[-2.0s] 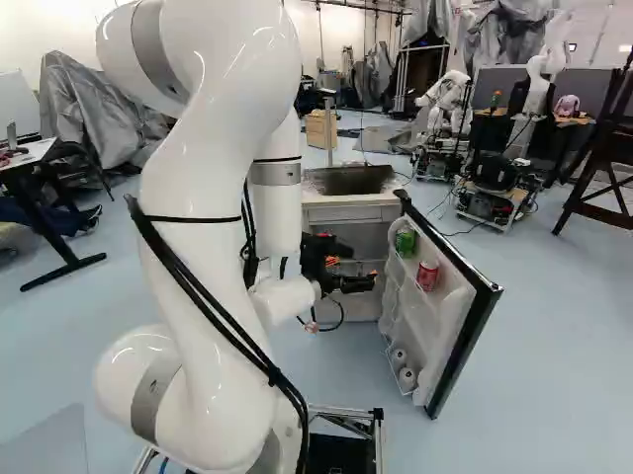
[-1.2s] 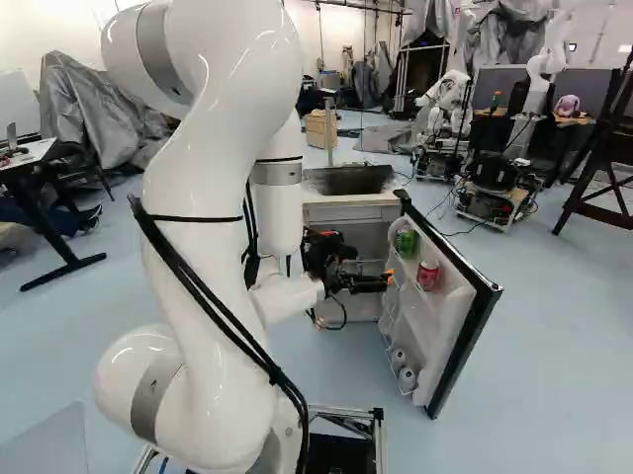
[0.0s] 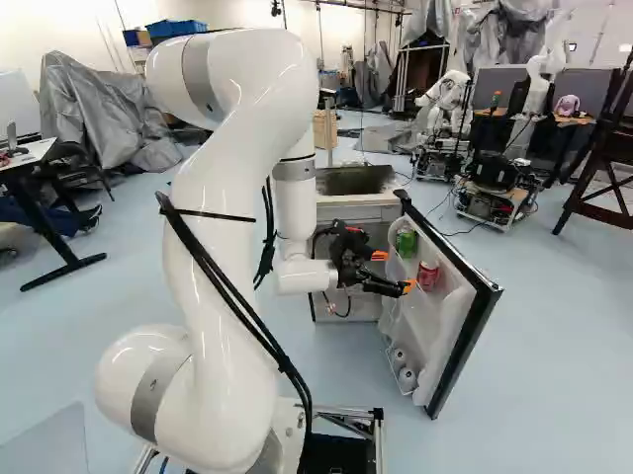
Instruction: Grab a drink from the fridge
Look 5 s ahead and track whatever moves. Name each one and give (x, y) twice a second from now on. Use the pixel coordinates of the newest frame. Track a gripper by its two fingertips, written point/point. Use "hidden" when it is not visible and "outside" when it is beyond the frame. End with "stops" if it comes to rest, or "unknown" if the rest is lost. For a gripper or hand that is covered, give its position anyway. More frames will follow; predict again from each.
robot gripper: (414, 282)/(388, 256) (417, 284)/(393, 255) (419, 286)/(398, 254) (423, 287)/(403, 253) (427, 288)/(407, 252) (431, 288)/(412, 251) (434, 288)/(414, 251) (436, 287)/(416, 252) (438, 285)/(416, 253) (440, 283)/(416, 255) (444, 283)/(419, 253)

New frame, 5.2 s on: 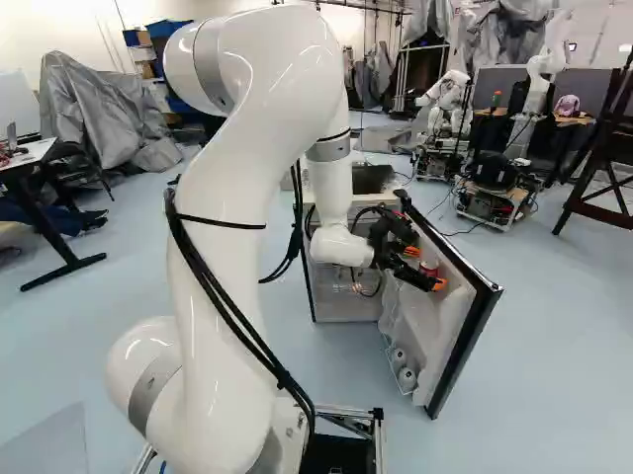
red soda can: (427, 276) (427, 276) (427, 276) (427, 276) (427, 276) (430, 276) (429, 276) (426, 274) (423, 270) (421, 265) (415, 263)
robot gripper: (446, 282)/(420, 253) (447, 282)/(421, 253) (446, 284)/(421, 255) (446, 285)/(422, 256) (445, 280)/(424, 258) (444, 274)/(428, 263) (442, 273)/(426, 262) (439, 271)/(423, 260) (437, 267)/(420, 257) (434, 262)/(417, 253) (428, 259)/(411, 251)

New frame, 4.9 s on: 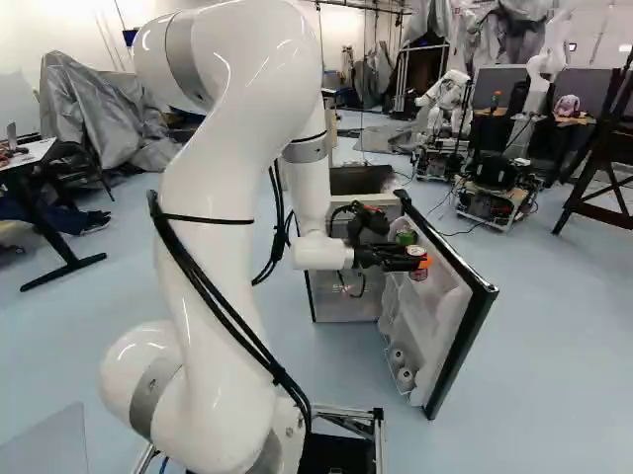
red soda can: (417, 264) (404, 262) (387, 258) (371, 255) (354, 255) (340, 253) (333, 248) (327, 243) (321, 235) (315, 224) (312, 214)
robot gripper: (430, 260)/(413, 252) (418, 258)/(401, 250) (401, 253)/(384, 247) (383, 249)/(366, 244) (366, 248)/(347, 243) (352, 245)/(333, 241) (345, 240)/(326, 237) (340, 234)/(321, 232) (333, 227)/(314, 225) (327, 217)/(308, 215) (324, 207)/(305, 205)

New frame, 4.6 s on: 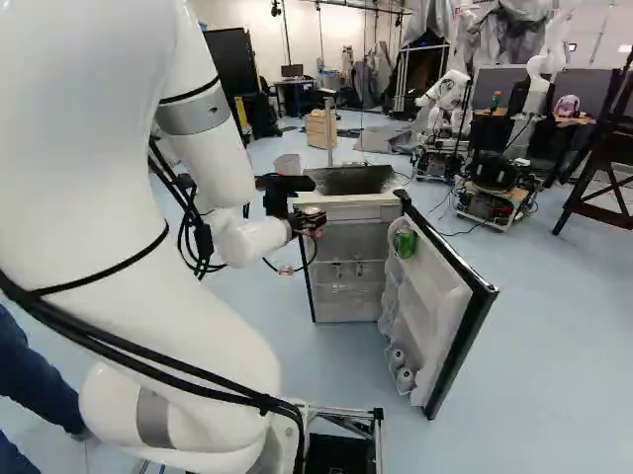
red soda can: (314, 222) (311, 212) (311, 201) (311, 196) (311, 193) (311, 190) (313, 186) stops
robot gripper: (325, 215)/(307, 213) (323, 205)/(304, 203) (322, 195)/(304, 194) (322, 189)/(303, 188) (322, 185)/(303, 184) (322, 182)/(303, 181) (323, 178)/(305, 177) (325, 175)/(307, 174) (326, 173)/(308, 172) (326, 174)/(308, 173) (333, 176)/(303, 174)

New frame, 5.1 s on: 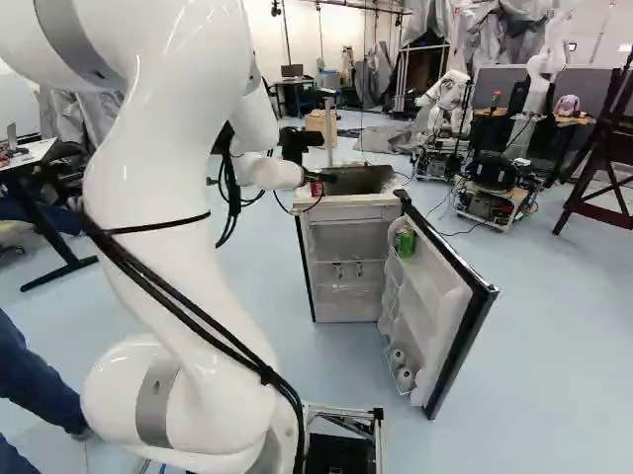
robot gripper: (335, 177)/(302, 174) (342, 182)/(301, 177) (348, 186)/(306, 180) (361, 186)/(318, 178) (375, 186)/(332, 177) (392, 188)/(350, 176) (408, 193)/(367, 179) (424, 199)/(384, 183) (441, 205)/(402, 187) (457, 212)/(419, 192) (473, 221)/(436, 198)

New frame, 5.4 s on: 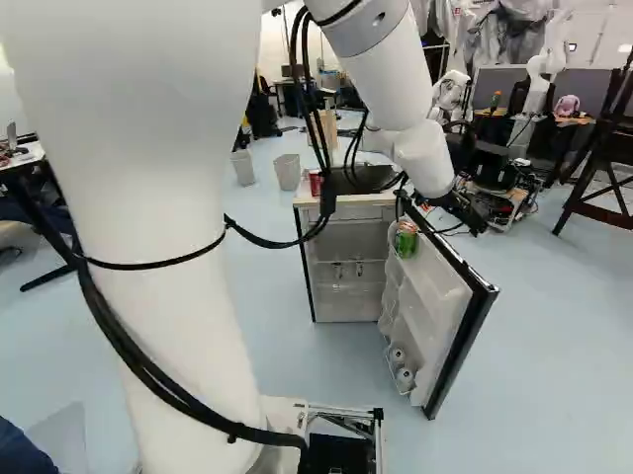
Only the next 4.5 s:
mini fridge door: (433, 304) (433, 304) (433, 304) (433, 304) (433, 304) (431, 304) (416, 307) (402, 306) (389, 303) (377, 301)
robot gripper: (486, 230)/(449, 204) (505, 245)/(471, 215) (510, 260)/(479, 227) (504, 262)/(473, 229) (496, 263)/(464, 229) (491, 263)/(458, 229) (481, 264)/(448, 231) (469, 265)/(438, 233) (456, 266)/(424, 234) (443, 267)/(410, 236)

